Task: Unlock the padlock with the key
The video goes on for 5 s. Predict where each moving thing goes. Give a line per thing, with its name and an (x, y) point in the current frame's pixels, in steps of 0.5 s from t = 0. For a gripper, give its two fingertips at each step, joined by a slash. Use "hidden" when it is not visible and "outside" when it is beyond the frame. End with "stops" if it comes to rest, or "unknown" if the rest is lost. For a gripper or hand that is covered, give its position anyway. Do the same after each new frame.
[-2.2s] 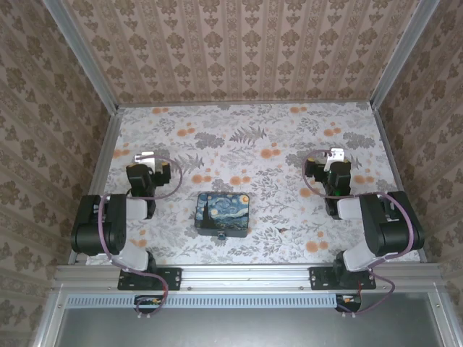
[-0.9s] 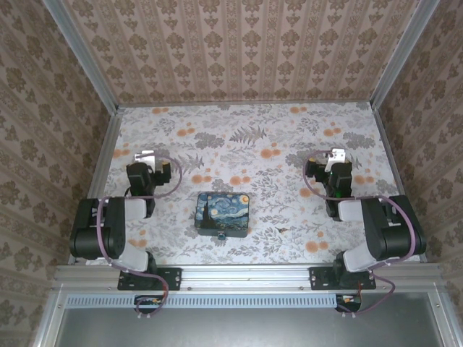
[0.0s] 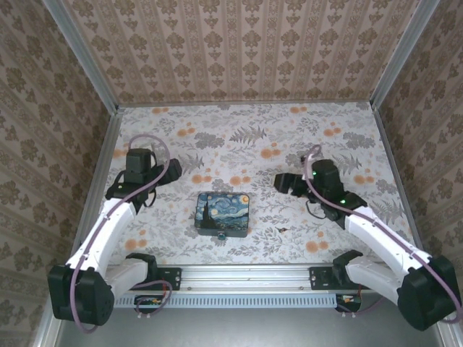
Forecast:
Starry Night tin box: (222, 214) (222, 214) (219, 213) (229, 196) (242, 174) stops
small blue padlock: (221, 236) (221, 236) (220, 236) (229, 218) (242, 194) stops
robot's left gripper: (151, 173)/(175, 166) (184, 203)/(202, 199) (193, 214)/(208, 210) (205, 199)/(218, 196) (219, 176)/(233, 172) (216, 178)/(235, 173) (210, 168)/(230, 164) (207, 165)/(228, 162) (205, 160)/(226, 157) (207, 167)/(227, 164) (207, 167)/(228, 164)
robot's right gripper: (276, 178)/(294, 180) (251, 204)/(266, 206) (239, 211)/(252, 213) (245, 191)/(253, 194) (258, 168)/(265, 173) (259, 168)/(272, 179) (277, 157)/(298, 167) (298, 151)/(318, 162) (280, 198)/(295, 202) (273, 214)/(287, 216) (271, 225)/(284, 226)

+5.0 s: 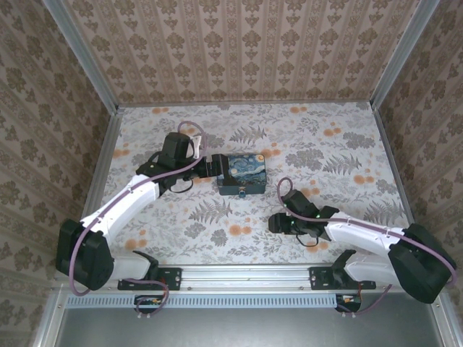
robot's left gripper: (207, 167)/(228, 164) (207, 170)/(227, 167) (205, 171)/(224, 168) (202, 170)/(222, 166) (202, 170)/(221, 166) (202, 170)/(221, 165) (200, 169)/(220, 164) (197, 169)/(217, 163) (208, 171)/(226, 165) (223, 176)/(237, 171) (233, 179)/(241, 174)
robot's right gripper: (271, 225)/(284, 226) (273, 229)/(283, 229) (272, 232)/(283, 230) (273, 233)/(282, 231) (275, 234)/(283, 232) (280, 236)/(283, 235) (279, 234)/(280, 234) (276, 229)/(277, 229) (269, 222)/(269, 222) (252, 195)/(253, 195) (247, 183)/(247, 183)

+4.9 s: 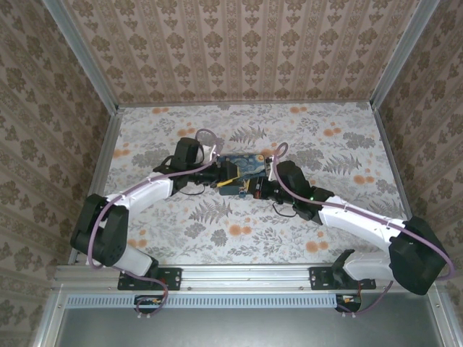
small metal key: (244, 182) (243, 181) (242, 180) (242, 178) (243, 169) (243, 151) (242, 143) (242, 143) (242, 144) (240, 146) (241, 153)
robot's left gripper: (232, 179)/(241, 175) (238, 178)/(245, 174) (242, 178)/(247, 176) (245, 177)/(246, 177) (243, 168)/(243, 168) (243, 148)/(243, 148) (243, 136)/(243, 136) (243, 135)/(243, 135) (242, 137)/(242, 137) (242, 137)/(242, 137) (239, 140)/(244, 138)
robot's right gripper: (248, 184)/(248, 184) (245, 183)/(245, 183) (245, 183)/(245, 183) (245, 182)/(246, 182) (255, 169)/(265, 173) (251, 149)/(257, 154) (247, 143)/(249, 146) (245, 144)/(246, 146) (245, 143)/(246, 145) (241, 148)/(242, 149) (241, 152)/(241, 153)

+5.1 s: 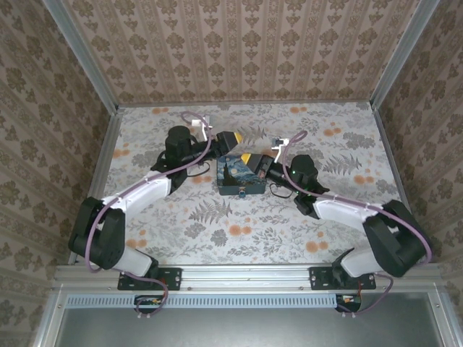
small metal key: (241, 155) (251, 168) (249, 162) (247, 158) (246, 159) (247, 159) (248, 160) (247, 158) stops
robot's left gripper: (234, 142)/(241, 138) (221, 159)/(231, 149) (236, 172)/(243, 160) (246, 164)/(248, 154) (250, 159)/(250, 154) stops
robot's right gripper: (243, 156)/(243, 156) (253, 169)/(253, 169) (249, 163)/(249, 163) (249, 159)/(250, 159) (249, 160)/(250, 160) (250, 161)/(250, 161) (250, 160)/(252, 162) (256, 158)/(261, 162) (248, 158)/(251, 161) (246, 159)/(248, 161) (245, 163)/(247, 164)

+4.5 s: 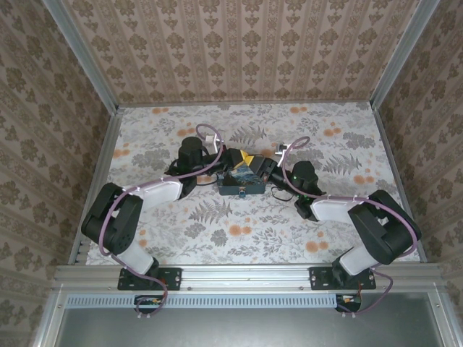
small metal key: (245, 159) (244, 160) (243, 160) (243, 162) (243, 163) (244, 165) (246, 169) (243, 174) stops
robot's left gripper: (248, 157)/(248, 157) (248, 156)/(248, 156) (249, 155)/(249, 155) (238, 157)/(244, 150) (224, 160)/(234, 149) (230, 170)/(238, 156) (229, 172)/(237, 157) (232, 170)/(240, 155) (241, 172)/(246, 164) (244, 171)/(246, 167) (245, 169)/(245, 169)
robot's right gripper: (246, 159)/(248, 161) (245, 163)/(247, 164) (245, 162)/(245, 162) (246, 166)/(246, 167) (248, 170)/(248, 170) (245, 166)/(246, 166) (249, 171)/(249, 170) (244, 178)/(244, 177) stops

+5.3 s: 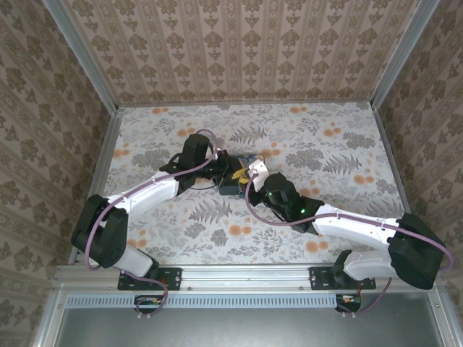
small metal key: (240, 175) (239, 165) (239, 156) (238, 148) (237, 148) (237, 147) (235, 149) (235, 151) (237, 153) (241, 155) (245, 158)
robot's left gripper: (245, 169)/(245, 169) (235, 153)/(235, 153) (236, 144)/(236, 144) (237, 140)/(237, 140) (237, 139)/(237, 139) (238, 139)/(238, 139) (238, 139)/(238, 139) (238, 141)/(238, 141) (237, 144)/(237, 144) (235, 145)/(235, 145) (205, 143)/(214, 137)
robot's right gripper: (241, 179)/(246, 176) (260, 173)/(271, 171) (244, 159)/(249, 163) (243, 147)/(244, 151) (240, 145)/(241, 148) (237, 147)/(238, 149) (236, 148)/(236, 151) (237, 151)/(237, 151) (237, 153)/(237, 153) (236, 154)/(236, 154) (247, 158)/(247, 158)

